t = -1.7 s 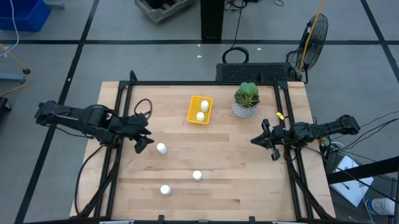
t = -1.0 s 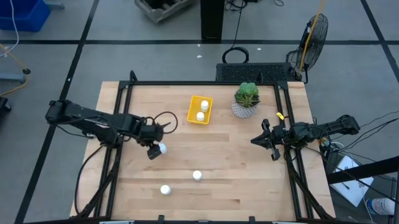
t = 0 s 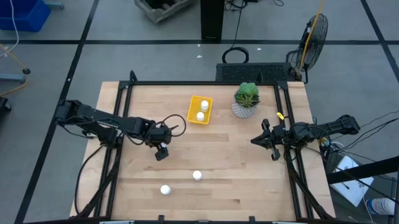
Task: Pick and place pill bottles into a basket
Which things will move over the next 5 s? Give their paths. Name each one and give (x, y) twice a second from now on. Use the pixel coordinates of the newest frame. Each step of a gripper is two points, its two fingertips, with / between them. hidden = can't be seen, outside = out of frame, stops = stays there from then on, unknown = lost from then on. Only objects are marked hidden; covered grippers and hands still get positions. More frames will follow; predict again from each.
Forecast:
white pill bottle: (161, 148) (161, 148) (165, 143) (175, 132) (184, 111) hidden hidden hidden hidden hidden (196, 106)
robot's left gripper: (161, 140)/(166, 152) (161, 143)/(165, 152) (162, 144)/(163, 149) (172, 133)/(174, 139) (181, 105)/(184, 110) (191, 102)/(193, 107) (194, 100)/(196, 106) (196, 99)/(198, 106) (196, 100)/(198, 104) (193, 102)/(195, 106) (190, 102)/(194, 108)

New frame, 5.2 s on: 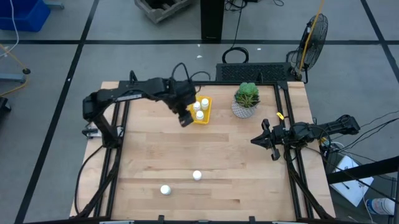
white pill bottle: (197, 175) (197, 175) (197, 175) (197, 175) (197, 175) (197, 175) (198, 174) (199, 169) (200, 160) (197, 139) (195, 119)
robot's left gripper: (187, 113)/(190, 119) (187, 144)/(188, 155) (193, 161)/(193, 175) (199, 166)/(199, 181) (198, 166)/(198, 181) (199, 166)/(198, 180) (198, 167)/(198, 179) (200, 166)/(199, 173) (198, 158)/(198, 165) (195, 133)/(196, 139) (190, 108)/(192, 114)

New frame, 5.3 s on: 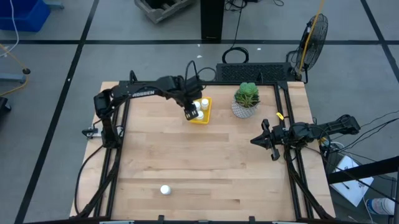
robot's left gripper: (191, 103)/(194, 109) (193, 104)/(195, 110) (195, 107)/(197, 113) (196, 110)/(198, 116) (197, 106)/(199, 112) (195, 105)/(199, 114) (185, 107)/(189, 115) (178, 121)/(180, 131) (167, 139)/(168, 151) (165, 154)/(166, 167) (164, 174)/(167, 186)

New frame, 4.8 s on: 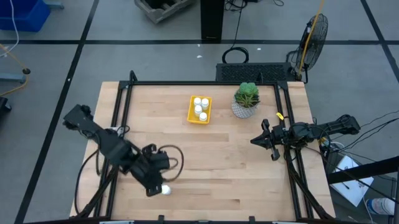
robot's left gripper: (165, 167)/(167, 179) (161, 184)/(165, 195) (159, 185)/(165, 196) (161, 184)/(168, 195) (162, 181)/(170, 194) (161, 179)/(172, 193) (158, 185)/(170, 198) (158, 186)/(170, 198) (160, 184)/(172, 196) (162, 187)/(169, 194) (164, 185)/(171, 191)

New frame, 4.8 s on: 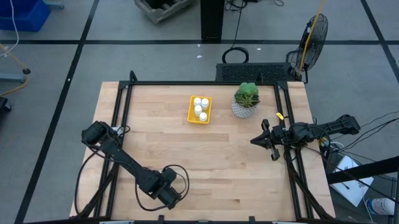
robot's left gripper: (164, 187)/(169, 192) (167, 183)/(172, 188) (173, 174)/(178, 179) (181, 153)/(186, 157) (184, 123)/(190, 126) (189, 111)/(194, 113) (190, 112)/(194, 115) (184, 113)/(188, 117) (187, 111)/(191, 115) (186, 116)/(190, 120) (188, 115)/(193, 121)

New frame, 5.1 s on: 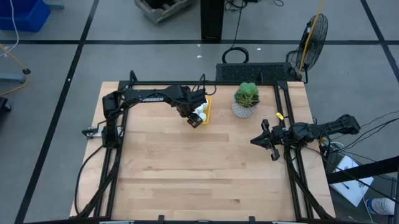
robot's left gripper: (188, 115)/(193, 121) (189, 124)/(191, 126) (198, 138)/(198, 138) (183, 142)/(183, 142) (166, 144)/(166, 146) (165, 142)/(164, 145) (160, 139)/(159, 142) stops

